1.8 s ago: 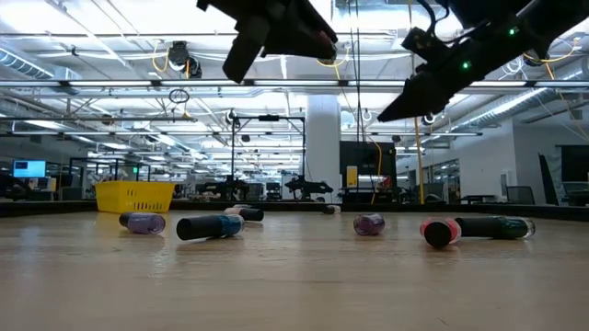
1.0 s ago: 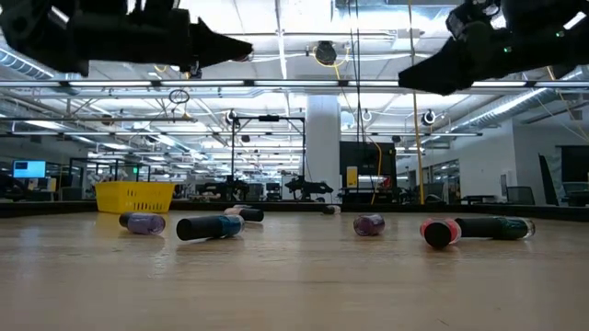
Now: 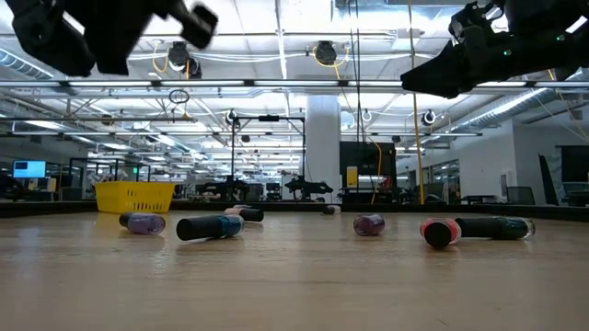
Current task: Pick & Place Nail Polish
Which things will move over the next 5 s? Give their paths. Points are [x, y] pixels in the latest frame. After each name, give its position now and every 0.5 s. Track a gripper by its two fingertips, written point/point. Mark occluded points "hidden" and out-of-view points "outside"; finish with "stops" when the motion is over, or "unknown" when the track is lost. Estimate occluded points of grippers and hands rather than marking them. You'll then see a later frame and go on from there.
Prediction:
red nail polish bottle: hidden [215, 24] [196, 83] [163, 121] [127, 150] hidden hidden hidden hidden hidden hidden
robot's left gripper: outside outside [218, 88]/[218, 84] [154, 129]/[158, 128] [123, 155]/[128, 155] [132, 178]/[139, 179] [107, 188]/[132, 192] [151, 169]/[174, 164] [177, 151]/[196, 140] stops
robot's right gripper: [401, 77]/[401, 84] [401, 77]/[401, 84] [402, 80]/[401, 86] [401, 82]/[401, 88] [401, 83]/[401, 89] [401, 83]/[401, 89] [401, 84]/[402, 90] [400, 90]/[399, 96] [428, 125]/[411, 131] [514, 198]/[475, 198] [521, 233]/[478, 229]

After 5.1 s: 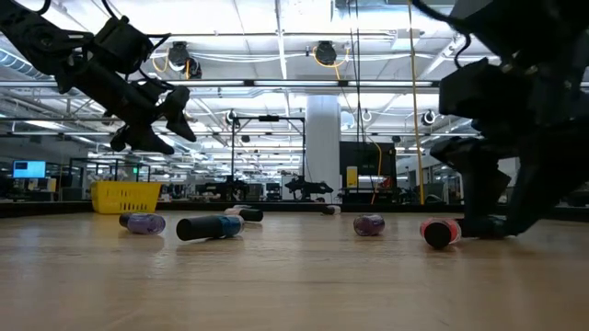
dark green nail polish bottle: [491, 227] [448, 192] [398, 150] [359, 122] [355, 122] [356, 121] [355, 120] [355, 119] stops
robot's left gripper: [177, 152]/[197, 141] [178, 153]/[198, 140] [206, 138]/[220, 118] [266, 118]/[273, 85] [337, 115]/[351, 83] [340, 129]/[359, 100] [358, 137]/[379, 107] [360, 134]/[381, 105] [361, 134]/[377, 113] [367, 126]/[371, 121] [361, 134]/[364, 130]
robot's right gripper: [507, 232]/[471, 228] [480, 238]/[464, 234] [402, 155]/[397, 150] [361, 129]/[360, 122] [362, 132]/[361, 125] [362, 129]/[361, 122] [361, 128]/[360, 121] [361, 128]/[360, 121] [361, 128]/[360, 121] [361, 128]/[360, 121] [361, 126]/[362, 115]

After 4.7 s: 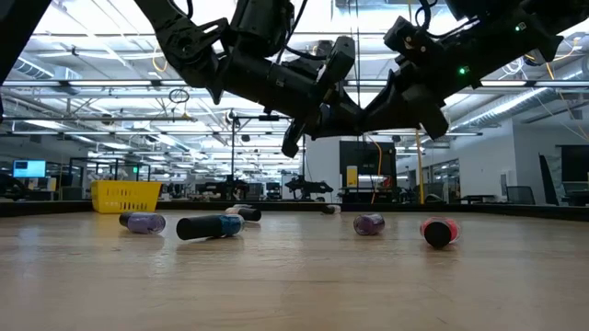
dark green nail polish bottle: [352, 118] [349, 118] [326, 106] [293, 88] [260, 70] [254, 71] [252, 70] [235, 73] [183, 88] [125, 111] [109, 130]
robot's left gripper: [365, 127]/[369, 123] [355, 138]/[359, 135] [362, 108]/[365, 105] [344, 85]/[346, 82] [273, 73]/[275, 70] [263, 75]/[265, 71] [263, 74]/[265, 71] [250, 74]/[252, 71] [192, 89]/[195, 87] [130, 118]/[135, 118] [113, 140]/[118, 139]
robot's right gripper: [359, 127]/[360, 118] [373, 106]/[375, 97] [406, 80]/[405, 80] [421, 77]/[419, 80] [424, 70]/[420, 75] [426, 75]/[419, 83] [440, 50]/[429, 62] [449, 55]/[438, 67] [449, 57]/[439, 68] [444, 62]/[435, 72] [440, 73]/[433, 82]

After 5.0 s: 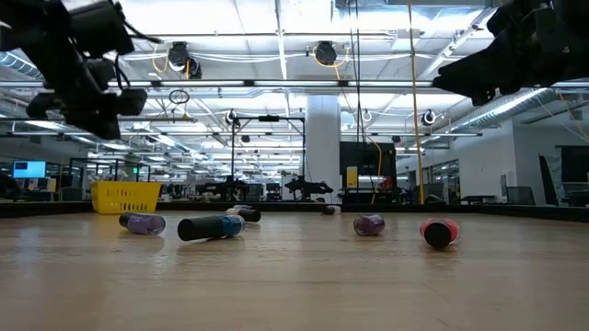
dark green nail polish bottle: [109, 130] [109, 177] [109, 180] hidden hidden hidden hidden hidden hidden hidden hidden
robot's left gripper: [113, 140]/[118, 139] [113, 184]/[118, 183] [110, 187]/[120, 185] [123, 177]/[133, 174] [178, 131]/[184, 124] [199, 105]/[204, 82] [208, 103]/[209, 83] [210, 107]/[211, 86] stops
robot's right gripper: [440, 73]/[433, 82] [439, 71]/[433, 80] [439, 71]/[432, 80] [439, 72]/[433, 81] [439, 72]/[433, 81] [432, 89]/[429, 95] [408, 132]/[398, 138] [371, 176]/[350, 181] [375, 234]/[351, 226] [385, 243]/[364, 235] [387, 224]/[369, 218]

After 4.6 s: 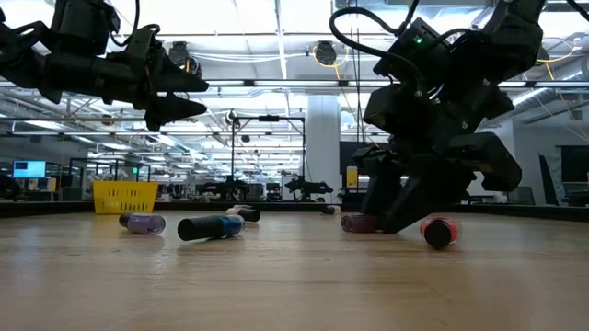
mauve nail polish bottle: [364, 223] [361, 223] [352, 222] [345, 222] [344, 222] [343, 222] [337, 208] [328, 172] [318, 136] [315, 118] [315, 106]
robot's left gripper: [210, 108]/[211, 88] [209, 111]/[210, 91] [209, 111]/[210, 91] [209, 111]/[210, 90] [209, 110]/[210, 91] [209, 110]/[210, 91] [209, 110]/[210, 91] [213, 115]/[214, 90] [277, 117]/[285, 86] [302, 132]/[317, 105] [308, 123]/[322, 93]
robot's right gripper: [387, 238]/[366, 230] [387, 224]/[369, 218] [358, 213]/[342, 204] [358, 219]/[343, 209] [365, 218]/[349, 212] [364, 232]/[348, 227] [358, 236]/[352, 234] [331, 175]/[328, 172] [320, 137]/[319, 133] [323, 123]/[323, 119] [318, 110]/[318, 105]

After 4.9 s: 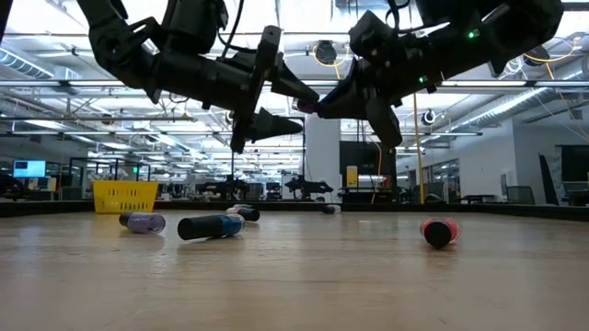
mauve nail polish bottle: [315, 107] [314, 106] [314, 104] [314, 102] [295, 53] [274, 16] [214, 51] [157, 97] [148, 120] [139, 143] [129, 167]
robot's left gripper: [306, 127]/[319, 98] [317, 110]/[330, 78] [320, 107]/[331, 76] [323, 99]/[325, 93] [301, 51]/[303, 47] [282, 13]/[280, 18] [216, 32]/[215, 33] [153, 98]/[156, 96] [143, 101]/[147, 99] [140, 134]/[145, 134] [130, 169]/[135, 169]
robot's right gripper: [320, 111]/[320, 107] [318, 109]/[318, 105] [319, 110]/[320, 106] [320, 110]/[320, 105] [331, 110]/[335, 98] [359, 100]/[363, 95] [371, 105]/[376, 101] stops

